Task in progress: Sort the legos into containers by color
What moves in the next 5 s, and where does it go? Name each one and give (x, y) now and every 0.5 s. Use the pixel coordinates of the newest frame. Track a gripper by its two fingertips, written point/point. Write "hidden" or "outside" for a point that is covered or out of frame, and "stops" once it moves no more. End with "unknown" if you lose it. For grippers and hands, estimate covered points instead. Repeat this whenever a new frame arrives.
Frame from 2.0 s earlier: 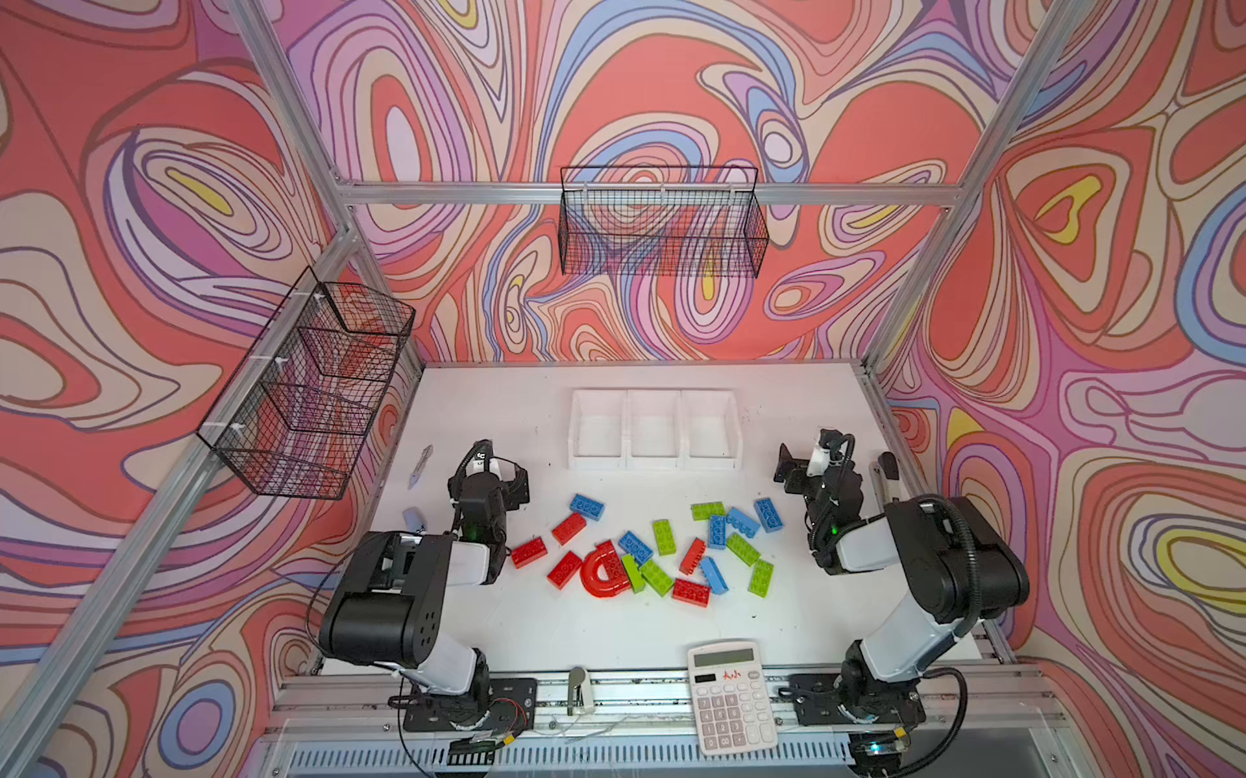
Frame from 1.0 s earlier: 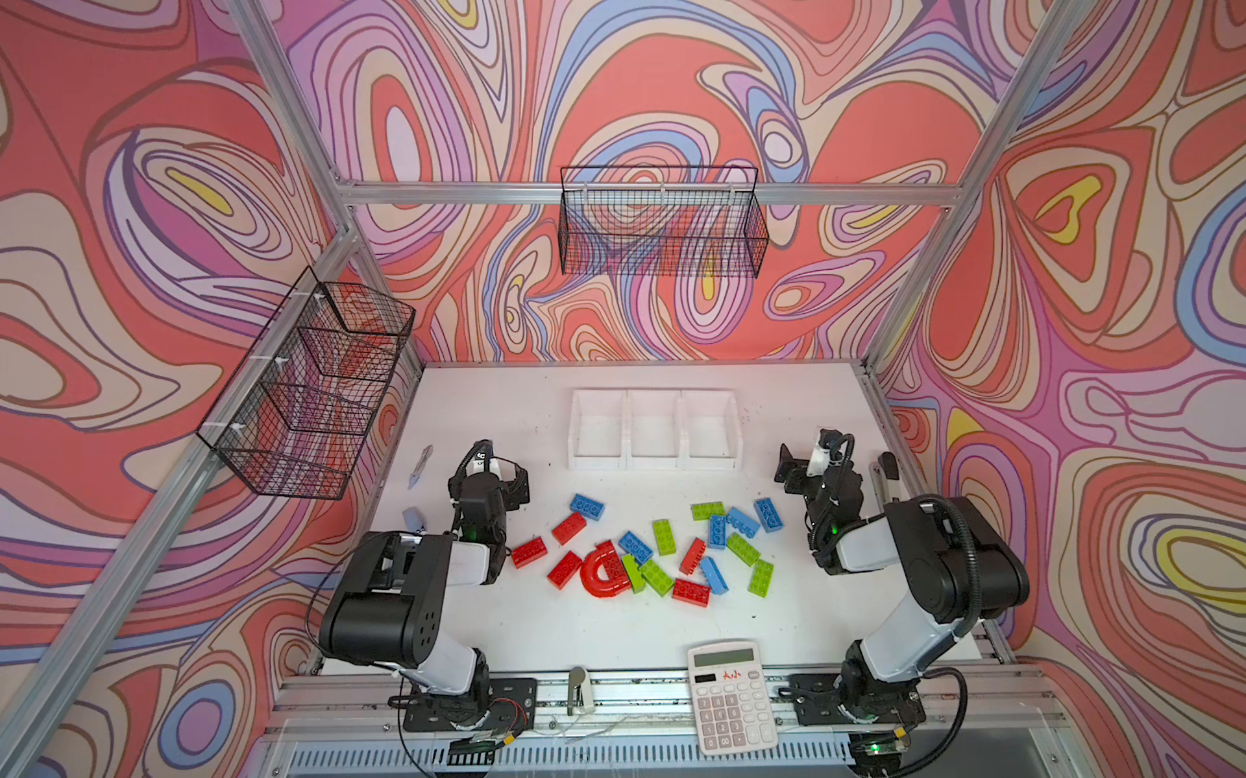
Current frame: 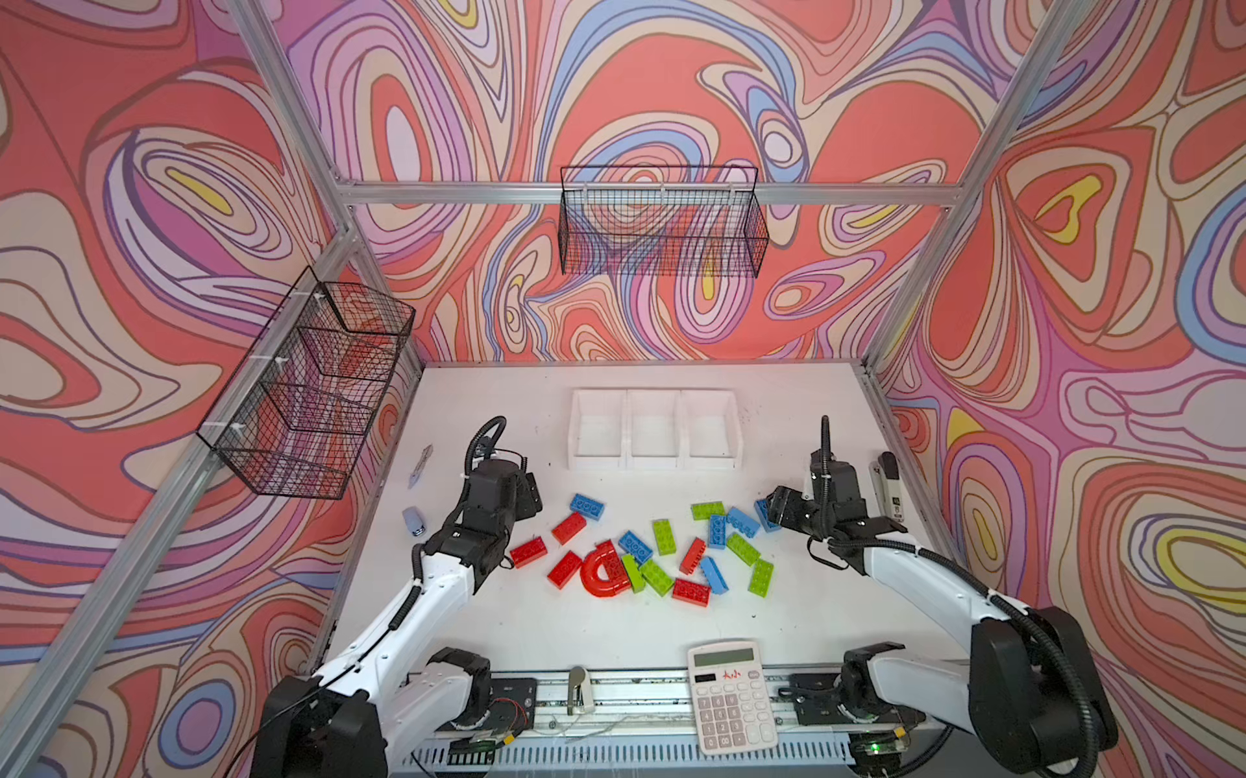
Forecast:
blue brick: (767, 513) (767, 513) hidden hidden hidden (695, 440) stops
robot's left gripper: (492, 488)/(528, 478) (495, 495)/(531, 484) (497, 506)/(533, 495) (496, 542)/(530, 529) (498, 552)/(534, 539) (506, 552)/(542, 539) (522, 553)/(552, 540) (523, 564)/(550, 551) (520, 562)/(543, 552) (527, 496)/(551, 488) (573, 420)/(595, 418)
robot's right gripper: (767, 500)/(798, 510) (756, 517)/(787, 526) (761, 507)/(773, 510) (714, 421)/(725, 423) (689, 425)/(709, 429) (693, 406)/(717, 410) (708, 404)/(734, 408) (709, 408)/(735, 413) (710, 411)/(735, 415) (714, 409)/(740, 413) (720, 424)/(746, 428)

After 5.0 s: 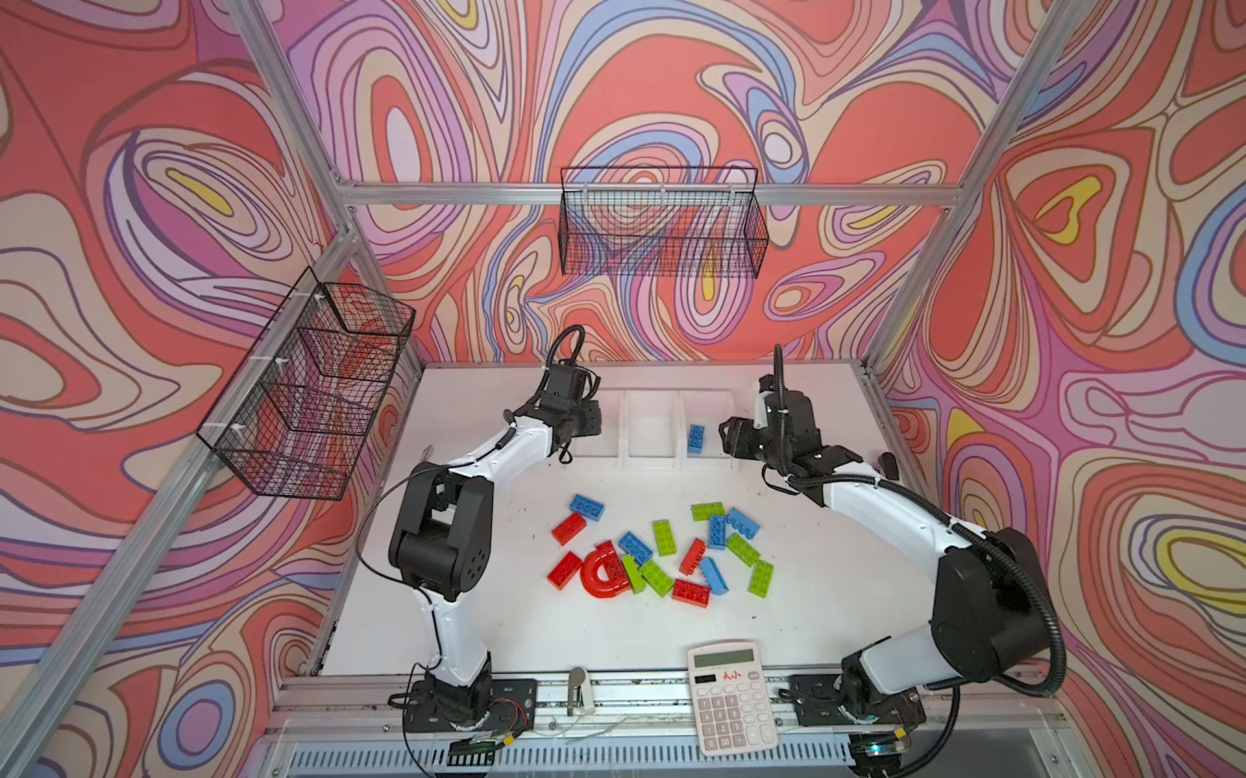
green brick: (664, 537) (664, 537) (664, 537) hidden hidden hidden (654, 440) stops
red brick: (568, 527) (568, 527) (568, 527) (568, 527) (568, 527) (568, 527) hidden hidden hidden (568, 531) (586, 464)
robot's left gripper: (576, 417)/(597, 415) (588, 403)/(617, 404) (572, 399)/(605, 400) (524, 467)/(559, 464) (519, 498)/(553, 491) (526, 527)/(560, 522) (534, 534)/(568, 532) (550, 522)/(583, 525) (561, 522)/(589, 526) (570, 522)/(580, 524) (582, 455)/(595, 457)
robot's right gripper: (720, 427)/(746, 430) (717, 452)/(743, 456) (681, 500)/(708, 493) (647, 540)/(671, 532) (653, 530)/(663, 528) (645, 438)/(656, 437) (634, 418)/(656, 419) (672, 383)/(697, 384) (701, 405)/(726, 407) (717, 434)/(742, 436) (734, 490)/(761, 492)

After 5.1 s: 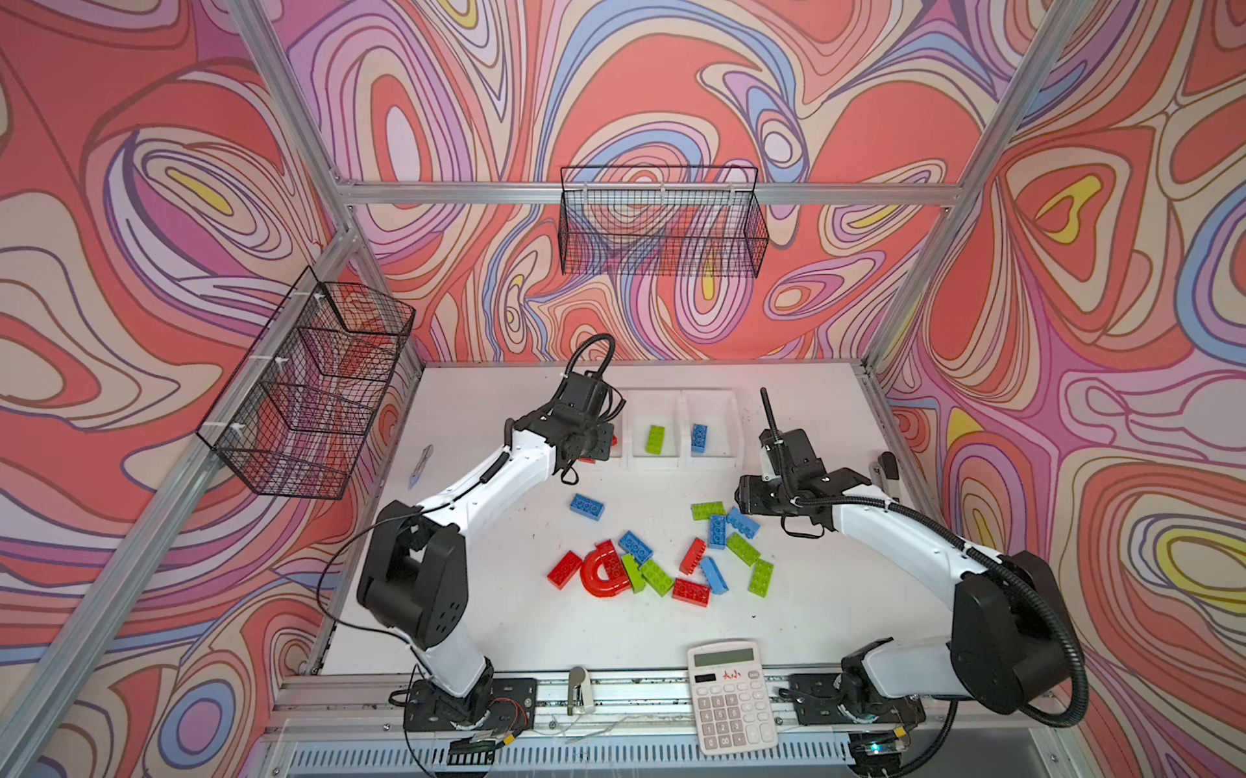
blue brick: (742, 521) (742, 521) (742, 521) (742, 522) (746, 525) (744, 488) hidden hidden (695, 422) stops
robot's left gripper: (587, 437)/(600, 439) (586, 418)/(608, 421) (567, 402)/(605, 406) (539, 429)/(579, 431) (523, 468)/(563, 467) (522, 484)/(560, 480) (521, 516)/(557, 509) (533, 542)/(566, 538) (538, 555)/(573, 552) (548, 562)/(584, 563) (551, 569)/(578, 570)
robot's right gripper: (736, 496)/(764, 498) (743, 513)/(772, 516) (741, 523)/(769, 524) (734, 522)/(761, 522) (737, 520)/(746, 519) (735, 482)/(744, 482) (699, 422)/(707, 422) (692, 417)/(711, 417) (719, 406)/(741, 407) (736, 413)/(758, 415) (741, 418)/(763, 420)

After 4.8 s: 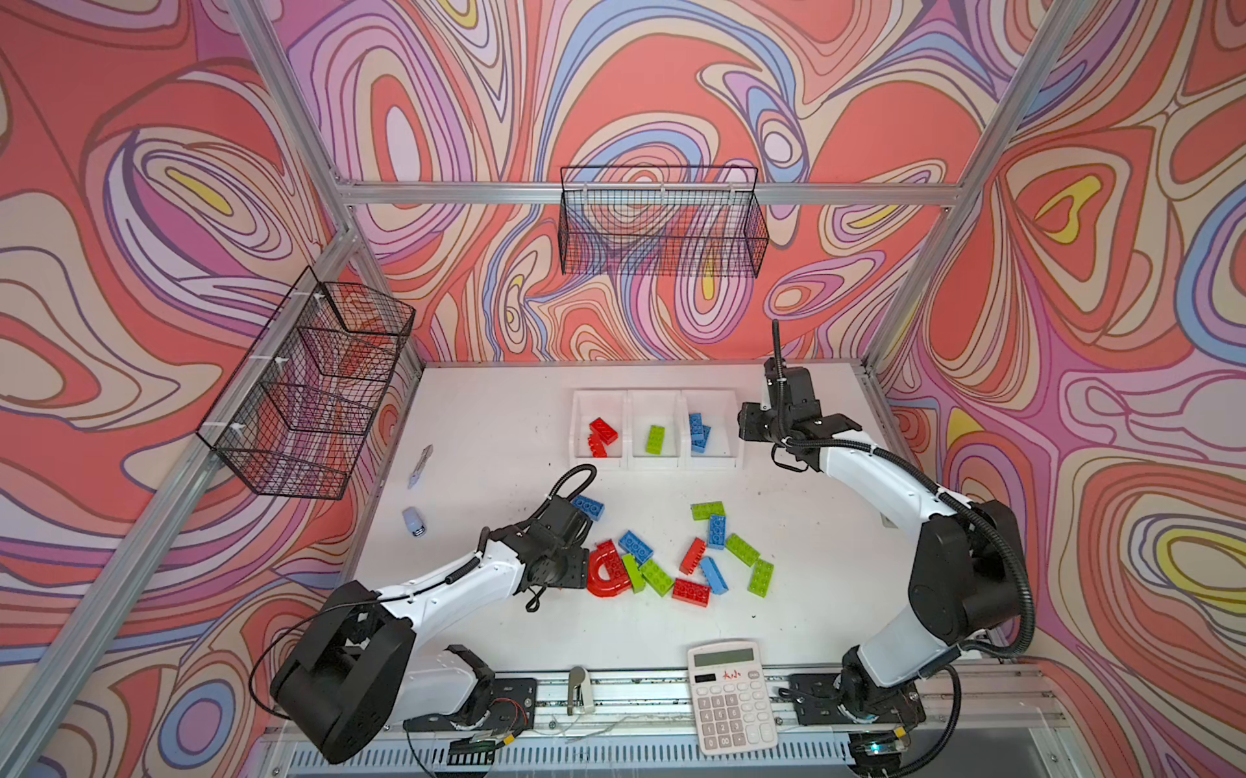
robot's left gripper: (549, 569)/(582, 571) (556, 563)/(571, 563) (577, 485)/(591, 486) (590, 428)/(602, 429) (585, 420)/(615, 421) (568, 427)/(599, 428) (558, 466)/(588, 465) (558, 471)/(588, 469) (559, 475)/(589, 474) (554, 489)/(583, 486) (565, 511)/(596, 510)
robot's right gripper: (740, 417)/(762, 419) (738, 428)/(759, 430) (728, 442)/(747, 445) (737, 480)/(757, 486) (740, 495)/(760, 502) (717, 508)/(743, 513) (706, 527)/(729, 529) (710, 524)/(727, 525) (717, 489)/(730, 491) (714, 411)/(727, 412) (703, 413)/(726, 414)

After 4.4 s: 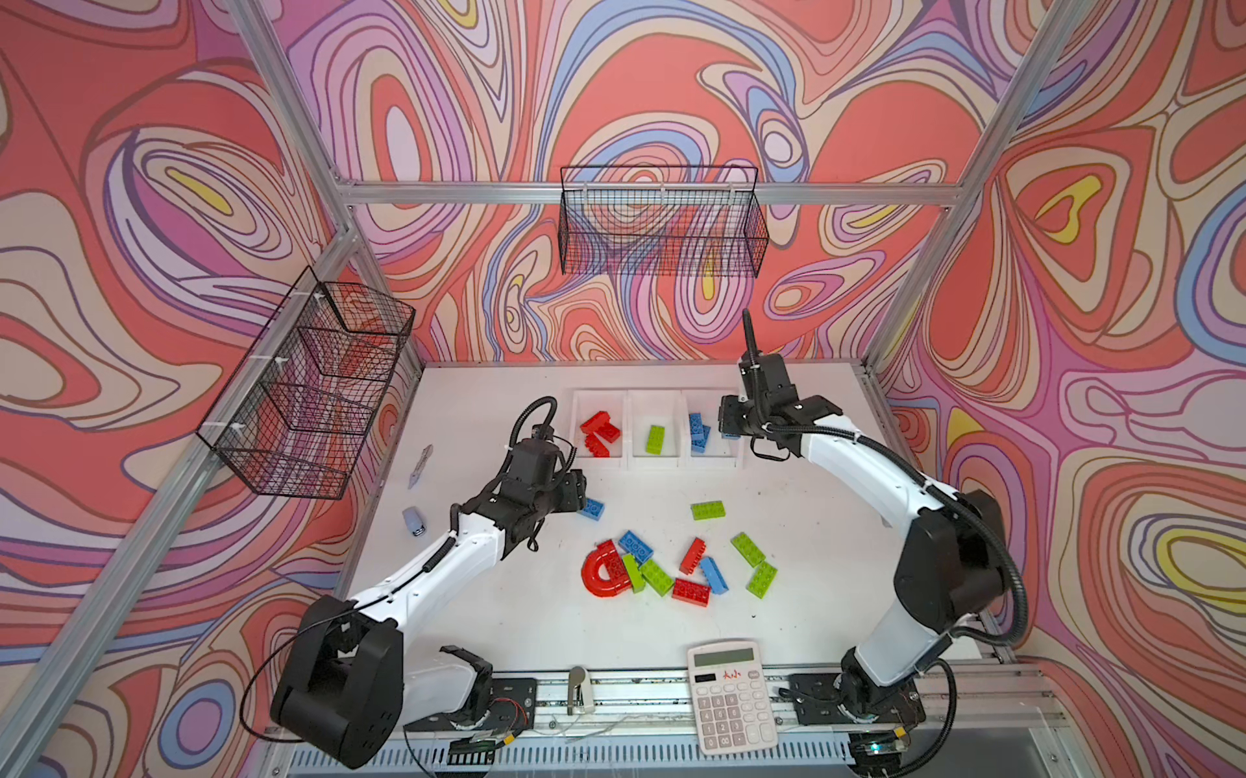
red arch piece: (605, 572) (605, 572) (605, 572) (605, 572) (605, 572) (605, 572) (607, 572) (613, 572) (611, 576) (609, 568) (604, 486)
robot's left gripper: (555, 483)/(585, 481) (563, 503)/(593, 502) (566, 546)/(595, 546) (575, 566)/(603, 567) (581, 546)/(607, 555) (597, 539)/(607, 570) (614, 544)/(613, 577) (619, 542)/(613, 574) (606, 557)/(604, 574) (599, 551)/(600, 565) (582, 468)/(592, 478)
robot's right gripper: (721, 415)/(734, 416) (704, 415)/(725, 416) (711, 405)/(736, 406) (719, 411)/(743, 412) (724, 413)/(748, 414) (731, 422)/(755, 424) (740, 431)/(764, 434) (748, 434)/(771, 438) (747, 434)/(770, 438) (747, 434)/(770, 438) (744, 446)/(768, 450)

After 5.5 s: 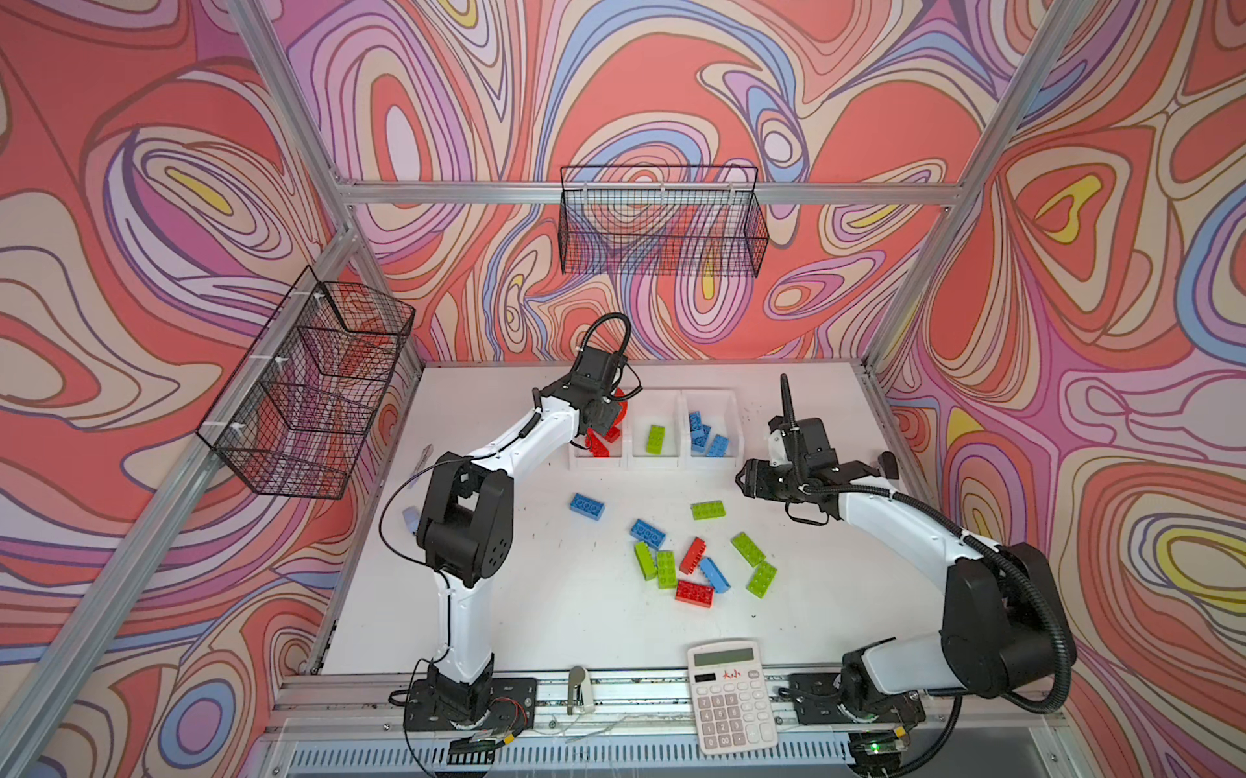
robot's left gripper: (590, 403)/(601, 409) (581, 396)/(606, 409) (575, 391)/(599, 405) (602, 420)/(618, 438) (597, 417)/(600, 422) (592, 421)/(599, 444) (594, 363)/(608, 383) (574, 381)/(594, 396) (547, 440)/(573, 444) (541, 451)/(567, 453) (545, 452)/(569, 453)
robot's right gripper: (737, 480)/(762, 484) (727, 492)/(753, 494) (718, 490)/(743, 492) (718, 489)/(743, 491) (722, 489)/(748, 491) (724, 488)/(749, 490) (725, 488)/(749, 490) (722, 492)/(749, 494) (705, 511)/(739, 510) (689, 507)/(727, 505) (692, 508)/(721, 507)

